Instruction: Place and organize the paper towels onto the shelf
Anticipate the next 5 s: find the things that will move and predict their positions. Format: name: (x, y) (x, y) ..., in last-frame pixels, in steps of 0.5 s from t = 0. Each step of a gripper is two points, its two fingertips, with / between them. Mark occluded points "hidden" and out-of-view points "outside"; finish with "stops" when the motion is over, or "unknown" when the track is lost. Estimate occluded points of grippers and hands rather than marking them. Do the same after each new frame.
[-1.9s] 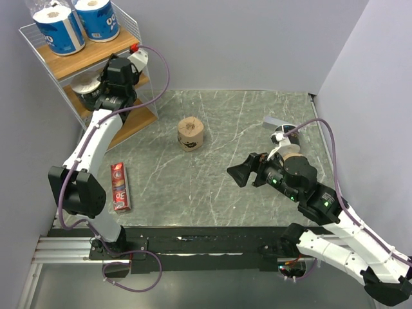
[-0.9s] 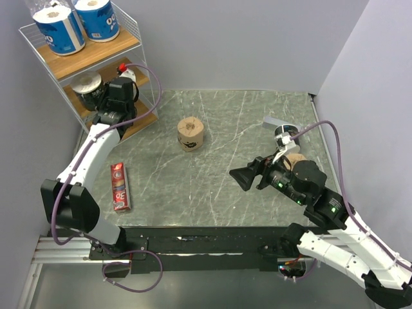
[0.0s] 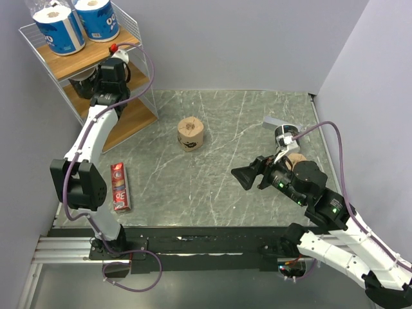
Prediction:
brown-wrapped paper roll: (294, 171) hidden (294, 171) (294, 171) (294, 171) (294, 171) (294, 171) (292, 171) (287, 170) (251, 167) (210, 169)
robot's left gripper: (94, 82)/(97, 83) (126, 86)/(153, 95) (148, 134)/(168, 144) (145, 142)/(167, 149) (141, 142)/(163, 148) (138, 142)/(161, 146) (138, 143)/(161, 148) (137, 143)/(160, 148) (137, 143)/(160, 148) (136, 143)/(159, 147) (145, 145)/(167, 149)
robot's right gripper: (231, 168)/(249, 163) (237, 153)/(261, 151) (287, 127)/(310, 139) (286, 139)/(302, 152) (282, 129)/(296, 144) (293, 123)/(308, 138) (300, 147)/(315, 160) (296, 165)/(308, 175) (293, 165)/(302, 172) (243, 162)/(252, 165) (209, 152)/(227, 154)

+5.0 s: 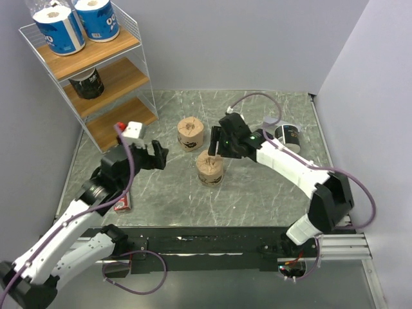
brown-wrapped paper roll: (210, 169) (210, 169) (210, 169) (209, 168) (208, 168) (185, 162) (155, 149) (153, 149) (153, 149) (150, 147) (147, 146)
robot's left gripper: (145, 145)/(167, 149) (190, 149)/(208, 162) (210, 160)/(226, 175) (214, 161)/(228, 175) (212, 164)/(218, 171) (180, 154)/(188, 160) (149, 134)/(158, 139) (152, 133)/(164, 140) (149, 139)/(160, 145) (145, 140)/(157, 146) (144, 144)/(153, 148)
robot's right gripper: (209, 152)/(227, 154) (248, 146)/(266, 146) (264, 148)/(282, 147) (265, 149)/(284, 148) (263, 152)/(282, 151) (259, 156)/(277, 155) (256, 159)/(274, 156) stops

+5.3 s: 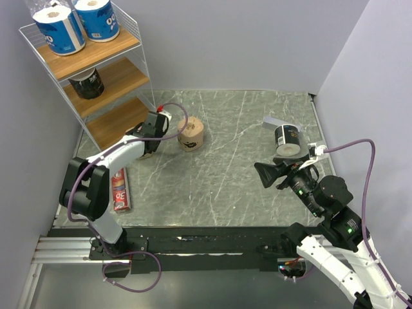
brown-wrapped paper roll: (142, 142) (120, 126) (115, 124) (111, 123) (107, 122) stops
robot's left gripper: (141, 139)/(149, 143) (123, 126)/(131, 129) (112, 119)/(127, 126) (128, 114)/(138, 118) (123, 125)/(130, 128) (114, 126)/(120, 128) (127, 121)/(138, 124) (178, 113)/(193, 121) (195, 122)/(207, 132) (194, 126)/(205, 136) (190, 125)/(200, 134)
robot's right gripper: (254, 161)/(272, 157) (257, 160)/(275, 156) (260, 159)/(279, 156) (260, 161)/(279, 157) (263, 164)/(282, 160) (266, 165)/(285, 162) (263, 165)/(282, 161) (265, 166)/(284, 163) stops

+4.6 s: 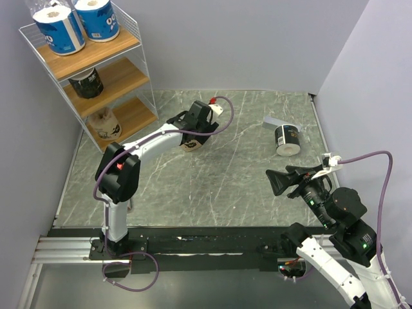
brown-wrapped paper roll: (191, 134) (190, 134) (185, 135) (146, 124) (140, 118) (136, 114) (133, 111) stops
robot's left gripper: (192, 126)/(204, 136) (190, 128)/(200, 136) (189, 130)/(195, 136) (149, 121)/(156, 125) (142, 117)/(149, 122) (142, 111)/(148, 116) (137, 104)/(144, 109) (135, 102)/(145, 110) (138, 103)/(151, 109) (170, 114)/(189, 125) (153, 130)/(174, 137)
robot's right gripper: (266, 168)/(285, 164) (266, 168)/(285, 164) (266, 168)/(285, 164) (266, 167)/(285, 163) (263, 164)/(282, 160) (258, 160)/(279, 157) (255, 158)/(276, 155) (254, 157)/(275, 154) (249, 153)/(270, 151) (270, 130)/(292, 137) (288, 140)/(298, 157)

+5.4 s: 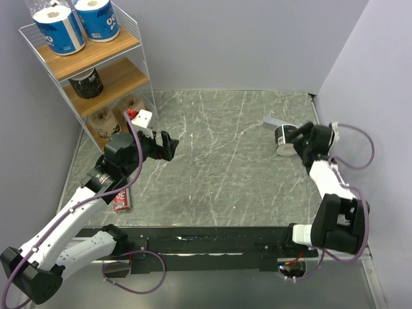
black-wrapped paper roll: (287, 140) (287, 140) (274, 146) (243, 163) (225, 173) (224, 177) (224, 176) (224, 176) (224, 176) (214, 174) (196, 164)
robot's left gripper: (156, 132)/(177, 139) (155, 132)/(177, 139) (152, 131)/(175, 138) (151, 132)/(174, 137) (167, 157)/(185, 156) (174, 155)/(192, 154) (168, 145)/(188, 149) (161, 146)/(182, 151) (159, 145)/(180, 150) (157, 145)/(178, 149) (140, 139)/(164, 141)
robot's right gripper: (289, 133)/(299, 148) (289, 124)/(307, 132) (276, 135)/(293, 140) (225, 163)/(241, 157) (214, 170)/(228, 158) (222, 166)/(241, 164) (230, 176)/(245, 177) (228, 175)/(240, 176) (225, 178)/(235, 178) (223, 178)/(228, 178) (204, 155)/(213, 154)

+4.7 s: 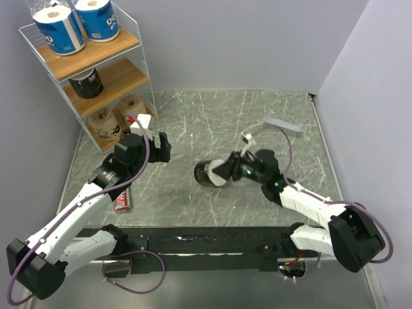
black-wrapped paper roll: (210, 173) (194, 164) (194, 164) (194, 164) (193, 161) (179, 141) (142, 99) (124, 81) (126, 77) (121, 75) (118, 74)
robot's left gripper: (147, 142)/(170, 144) (150, 141)/(173, 146) (189, 149)/(209, 160) (196, 159)/(213, 169) (199, 161)/(205, 166) (187, 134)/(194, 138) (145, 97)/(153, 102) (133, 79)/(141, 83) (133, 74)/(141, 78) (127, 66)/(139, 71) (125, 66)/(135, 71)
robot's right gripper: (212, 169)/(218, 168) (210, 162)/(221, 161) (234, 175)/(252, 173) (249, 178)/(268, 176) (248, 180)/(267, 177) (249, 178)/(269, 174) (249, 175)/(268, 172) (247, 173)/(266, 169) (249, 172)/(268, 169) stops

